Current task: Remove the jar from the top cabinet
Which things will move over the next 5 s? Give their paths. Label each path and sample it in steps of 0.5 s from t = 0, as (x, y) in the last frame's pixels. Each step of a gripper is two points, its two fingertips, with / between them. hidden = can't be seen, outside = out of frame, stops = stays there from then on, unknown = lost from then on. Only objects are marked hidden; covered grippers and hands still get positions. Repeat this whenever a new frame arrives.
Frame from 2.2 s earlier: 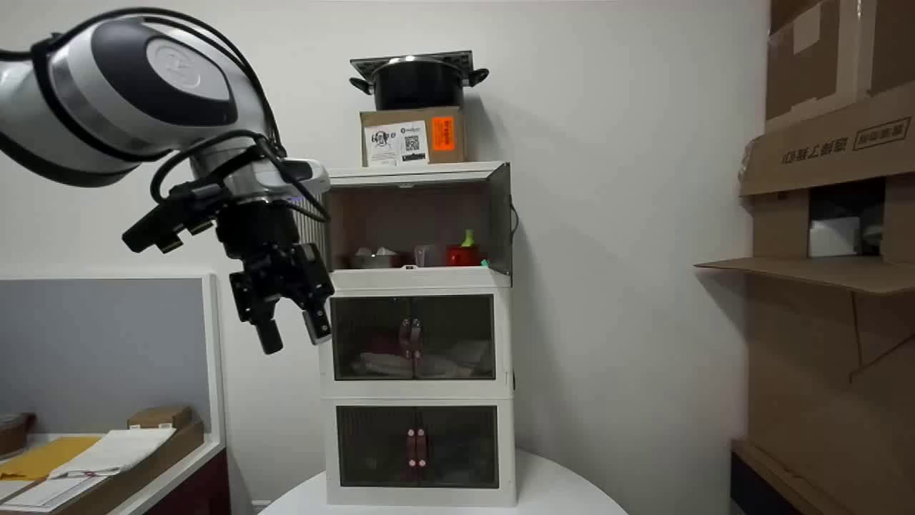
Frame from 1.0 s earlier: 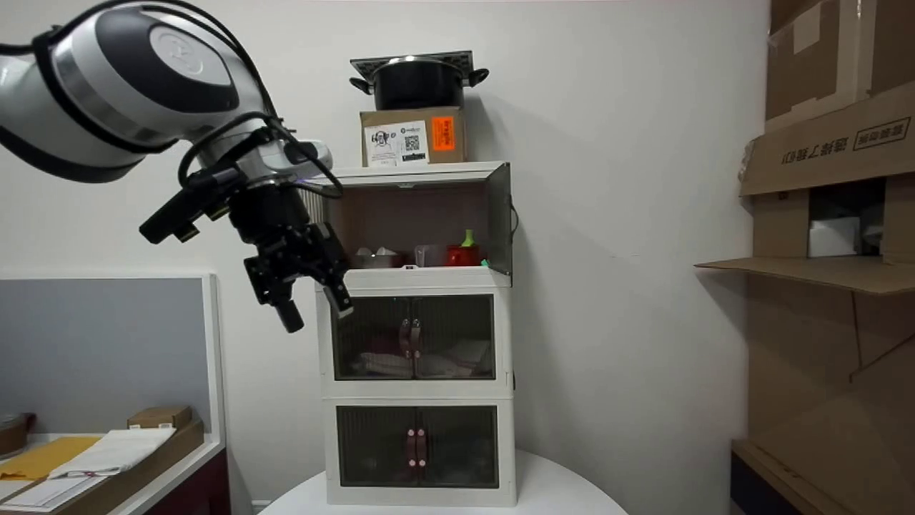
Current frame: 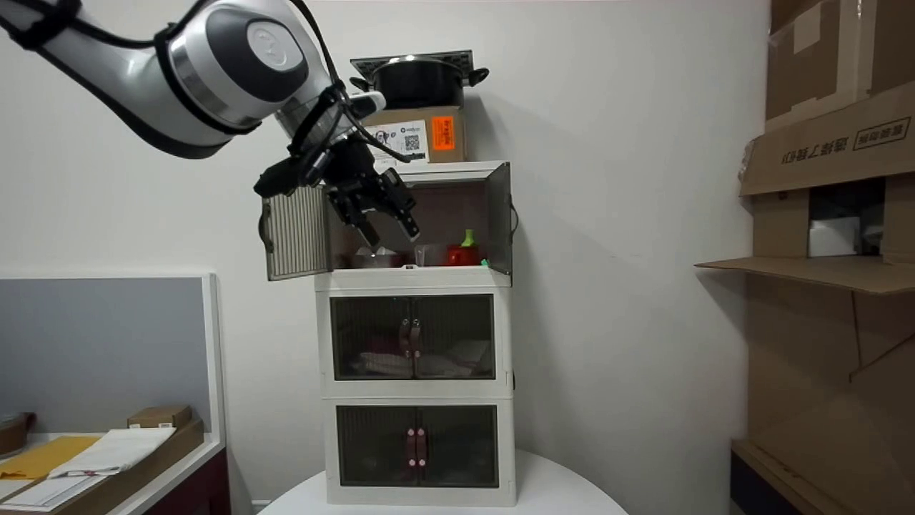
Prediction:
gripper: (415, 239)/(378, 244) (420, 233)/(389, 237) (420, 238)/(390, 239) (422, 236)/(393, 237) (449, 226)/(422, 227) (452, 232)/(425, 233) (448, 242)/(421, 241) (437, 250)/(411, 248) (433, 255)/(408, 252) (433, 256)/(409, 253) (430, 258)/(418, 256)

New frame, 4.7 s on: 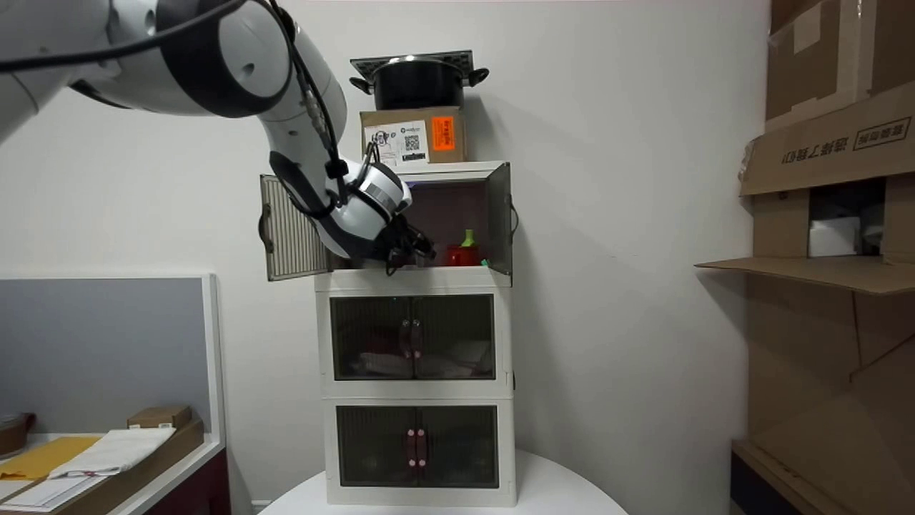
clear plastic measuring cup: (429, 257) (429, 257) (431, 255) (431, 252) (430, 249) (433, 246) (435, 243) (443, 243) (455, 268) (476, 307) (502, 343)
gripper: (432, 257)/(411, 254) (430, 258)/(420, 257) (431, 256)/(419, 254) (427, 247)/(419, 246) (422, 248)/(415, 247) (421, 234)/(414, 234) (422, 231)/(415, 231) (429, 223)/(422, 223) (440, 254)/(434, 254) (449, 293)/(445, 293) (479, 327)/(476, 327)

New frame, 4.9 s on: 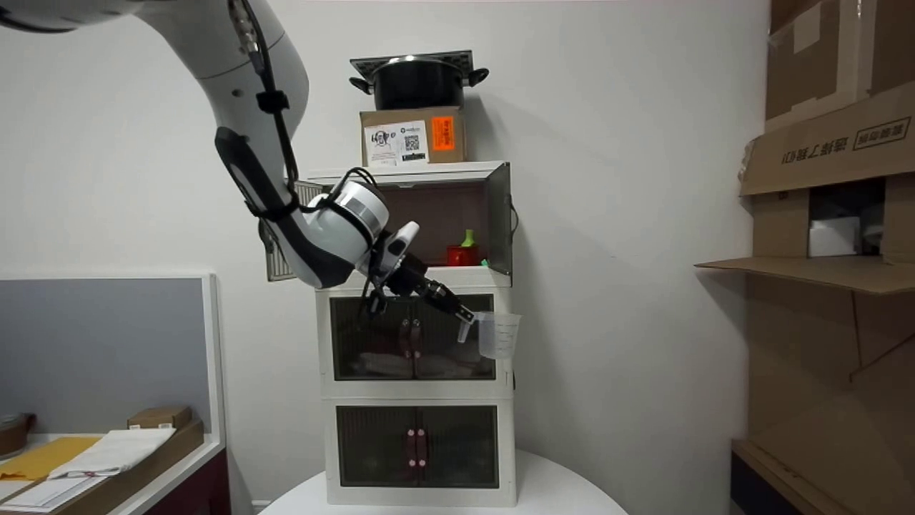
clear plastic measuring cup: (496, 335) (519, 365) (532, 394) (523, 432) (532, 487) (536, 512) hidden hidden hidden hidden (497, 512)
gripper: (473, 319)/(469, 319) (500, 345)/(497, 345) (507, 382)/(504, 380) (501, 410)/(497, 405) (516, 475)/(512, 470) (516, 496)/(511, 492) (518, 509)/(512, 506) outside/(505, 514) outside (516, 497)/(494, 492) (494, 440)/(473, 434)

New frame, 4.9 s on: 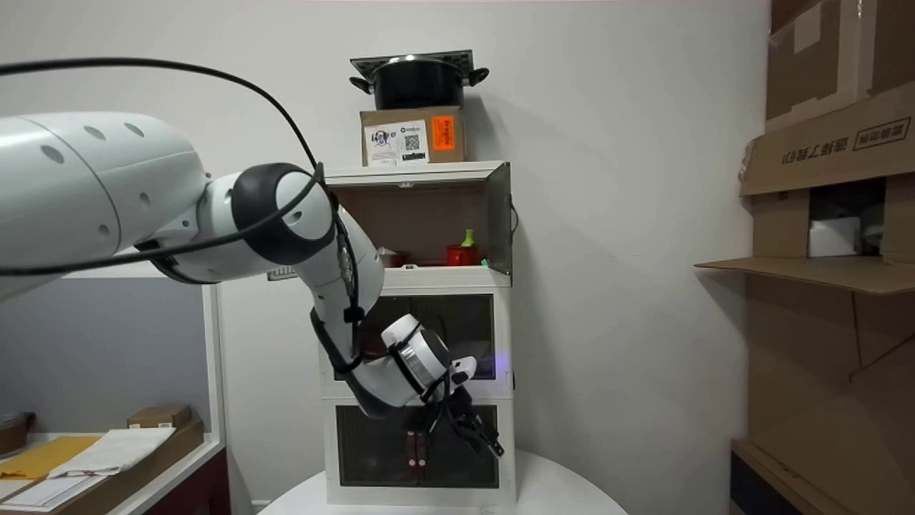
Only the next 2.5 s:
gripper: (501, 457)/(480, 452) (466, 402)/(445, 394) (437, 370)/(413, 365) (437, 335)/(410, 333) (388, 305)/(360, 293) (393, 299)/(351, 296)

